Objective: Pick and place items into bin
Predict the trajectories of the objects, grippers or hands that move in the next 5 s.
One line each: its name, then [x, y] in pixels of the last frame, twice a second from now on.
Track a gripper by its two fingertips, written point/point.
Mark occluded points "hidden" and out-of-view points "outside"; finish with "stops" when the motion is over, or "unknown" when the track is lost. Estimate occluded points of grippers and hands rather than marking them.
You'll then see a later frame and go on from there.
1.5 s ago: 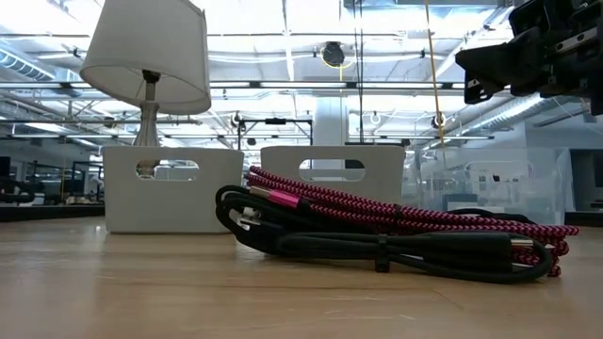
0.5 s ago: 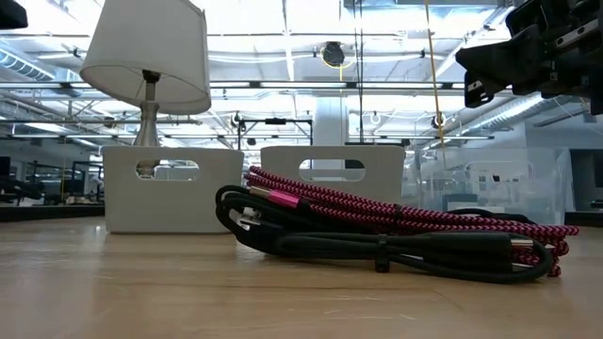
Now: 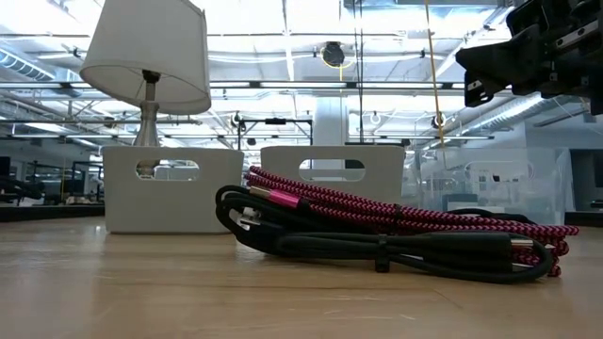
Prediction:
flat white box: hidden hidden hidden [52, 68] [163, 94] [189, 119] [186, 141] [185, 154] hidden hidden hidden
robot's left gripper: outside outside outside outside [199, 68]/[199, 68] [208, 104]/[208, 104] [207, 129]/[206, 129] [207, 139]/[206, 139] [227, 129]/[215, 133] outside outside
robot's right gripper: [453, 66]/[453, 66] [453, 66]/[453, 66] [453, 66]/[453, 66] [453, 66]/[453, 66] [453, 65]/[453, 65] [453, 74]/[453, 74] [453, 72]/[453, 72] [453, 72]/[453, 72] [453, 72]/[453, 72] [453, 67]/[453, 67] [472, 10]/[472, 10]

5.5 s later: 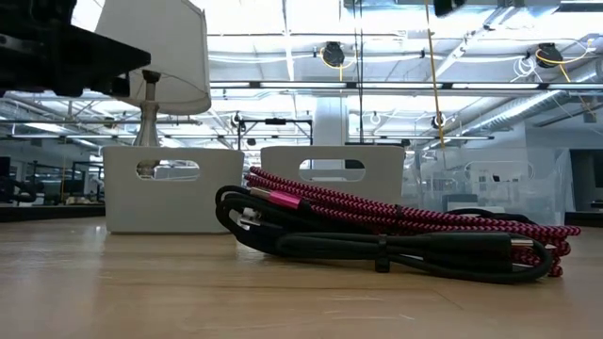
pink braided cable: [411, 218] [411, 218] [411, 218] [411, 218] [412, 218] [405, 218] [383, 158] [374, 60] [372, 23] [341, 79] [334, 135]
short black USB cable: [413, 255] [413, 255] [413, 255] [413, 255] [413, 255] [408, 252] [403, 250] stops
robot's left gripper: [147, 55]/[147, 55] [164, 86]/[163, 86] [167, 93]/[165, 93] [166, 96]/[165, 96] [166, 96]/[165, 96] [166, 96]/[165, 96] [166, 96]/[165, 96] [166, 97]/[165, 97] [166, 96]/[165, 97] [173, 104]/[171, 104] [176, 108]/[176, 109]
robot's right gripper: outside outside/[353, 7] [318, 47]/[303, 87] [337, 183]/[320, 194] [341, 225]/[333, 222] [337, 260]/[331, 250] [331, 236]/[331, 235] [315, 44]/[314, 46] [337, 48]/[336, 49] [336, 97]/[335, 97] [339, 152]/[337, 152]

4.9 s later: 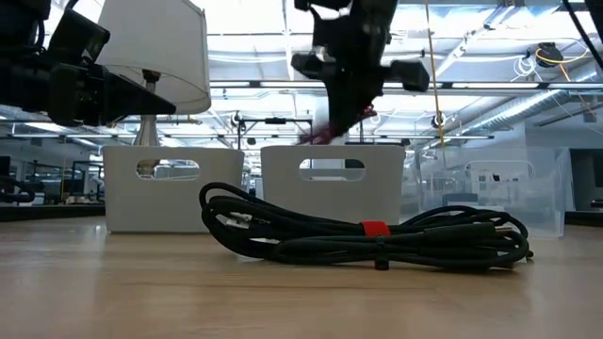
pink braided cable: [335, 130] [329, 157] [329, 172] [332, 176] hidden hidden hidden hidden hidden hidden hidden
robot's right gripper: [336, 145]/[334, 145] [321, 168]/[319, 168] [324, 198]/[322, 198] [317, 196]/[315, 195] [320, 196]/[312, 193] outside/[300, 2] outside [383, 123]/[355, 127] [387, 214]/[358, 202] [399, 288]/[370, 261] [389, 275]/[384, 270]

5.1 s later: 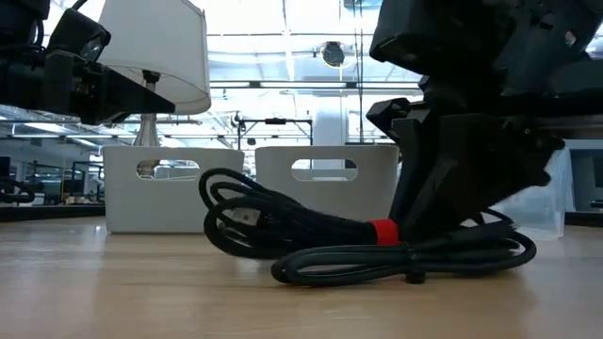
black cable with red strap: [356, 225] [391, 8] [333, 34] [317, 128] [323, 174] hidden hidden hidden hidden hidden hidden
short black USB cable: [405, 258] [405, 258] [405, 258] [405, 258] [405, 258] [405, 258] [405, 258] [405, 258] [405, 258] [405, 258] [411, 247]
robot's right gripper: [385, 264]/[381, 260] [362, 29]/[358, 29] [332, 55]/[331, 54] [334, 157]/[331, 155] [333, 185]/[330, 183] [335, 187]/[327, 182] [329, 157]/[318, 147] [324, 35]/[323, 35] [330, 110]/[319, 114] [389, 263]/[343, 252] outside/[371, 319]

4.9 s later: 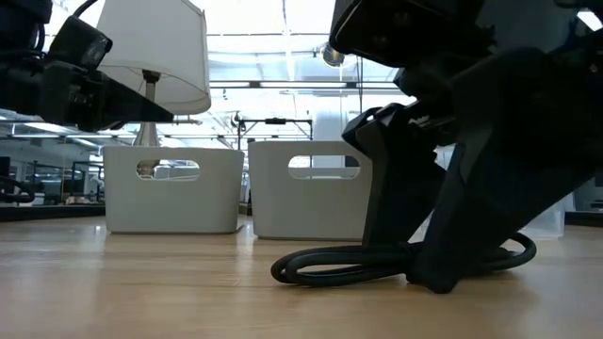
short black USB cable: [405, 258] [433, 202] [357, 16] [322, 72] hidden hidden hidden hidden hidden hidden hidden
robot's left gripper: [174, 115]/[173, 115] [174, 115]/[173, 115] [174, 115]/[173, 115] [174, 116]/[174, 116] [174, 116]/[173, 116] [174, 116]/[173, 116] [174, 116]/[173, 117] [175, 115]/[174, 115] [176, 107]/[176, 106] [161, 82]/[158, 80] [124, 112]/[119, 110]
robot's right gripper: outside/[367, 312] [405, 242]/[398, 241] [321, 9]/[321, 9] [314, 111]/[313, 111] [334, 200]/[333, 199] [329, 198]/[322, 195] [321, 152]/[310, 143] outside [372, 19]/[372, 19] [398, 47]/[398, 47] [384, 121]/[384, 121]

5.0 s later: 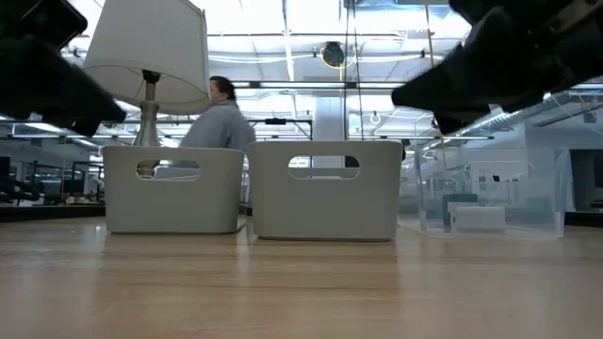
robot's left gripper: [124, 112]/[119, 110] [120, 153]/[115, 152] [122, 160]/[118, 159] [124, 159]/[120, 159] [124, 160]/[120, 160] [129, 122]/[124, 122] [168, 39]/[166, 38] [151, 40]/[151, 39] [153, 77]/[153, 77] [151, 89]/[151, 89] [154, 81]/[153, 81]
robot's right gripper: [384, 121]/[384, 121] [364, 147]/[364, 147] [341, 146]/[341, 146] [343, 166]/[343, 166] [352, 180]/[352, 180] [339, 97]/[339, 97] [373, 44]/[373, 44] [415, 93]/[415, 93] [431, 117]/[431, 117] [431, 117]/[431, 117] [443, 80]/[443, 80]

